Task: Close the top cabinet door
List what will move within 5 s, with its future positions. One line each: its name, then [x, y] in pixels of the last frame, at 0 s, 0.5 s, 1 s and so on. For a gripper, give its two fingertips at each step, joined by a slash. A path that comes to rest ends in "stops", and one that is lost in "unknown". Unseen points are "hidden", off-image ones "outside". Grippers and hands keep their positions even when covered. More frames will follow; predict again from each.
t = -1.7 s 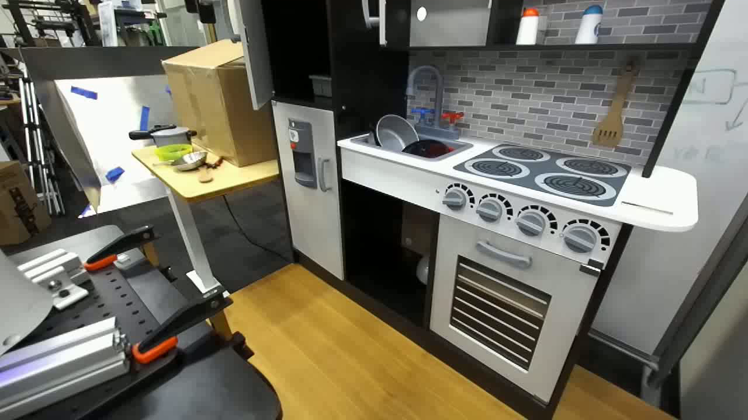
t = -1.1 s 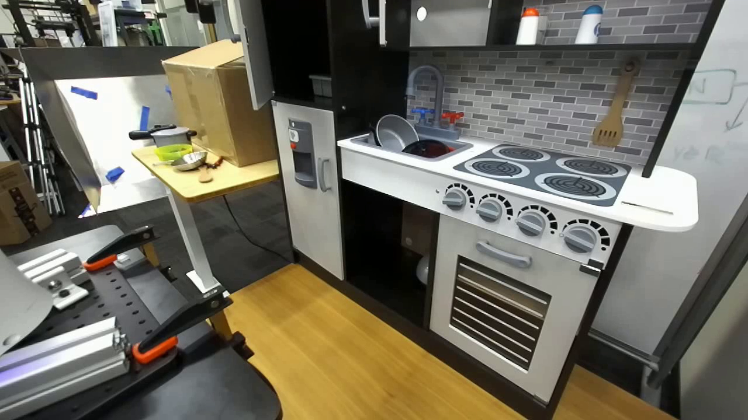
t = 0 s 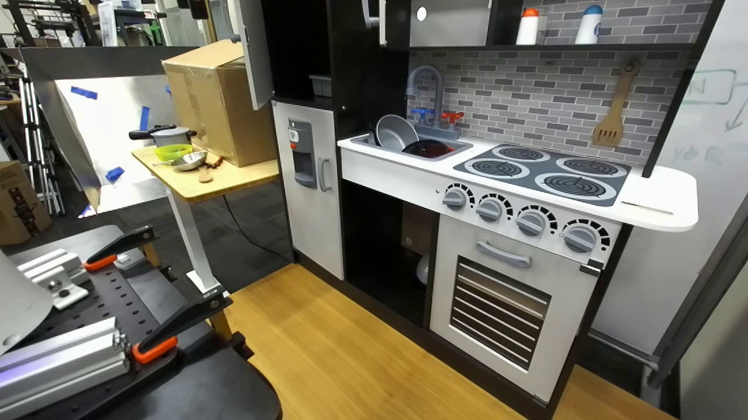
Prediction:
black robot gripper: [193, 14]/[208, 23] [185, 13]/[201, 23] [177, 12]/[194, 22] [180, 2]/[197, 12] outside outside outside outside outside outside outside

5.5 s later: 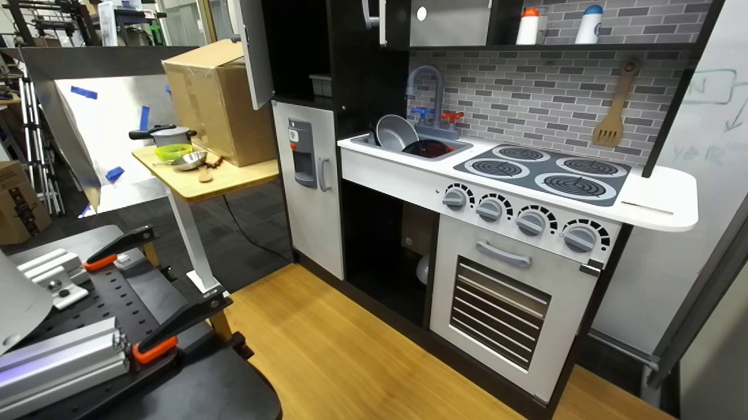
black robot gripper: outside outside outside outside [207, 0]/[221, 3] [214, 1]/[227, 12] [216, 2]/[229, 15] [218, 6]/[231, 18] [220, 11]/[234, 20] [224, 14]/[236, 21] [237, 15]/[247, 20]

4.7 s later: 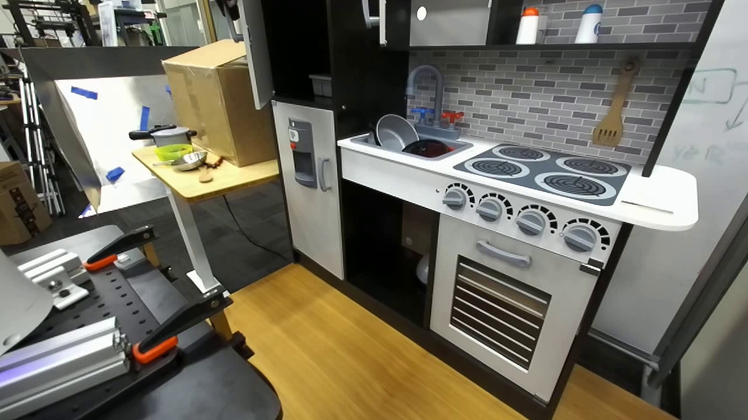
gray cabinet door with notes board: [256, 42] [267, 42] [276, 42] [285, 41] [293, 41] stops
black robot gripper: [226, 14]/[236, 20] [247, 15]/[256, 20] [263, 15]/[272, 20] [280, 14]/[289, 18] [297, 12]/[305, 15] [304, 8]/[312, 12] [306, 4]/[314, 8] outside outside outside outside

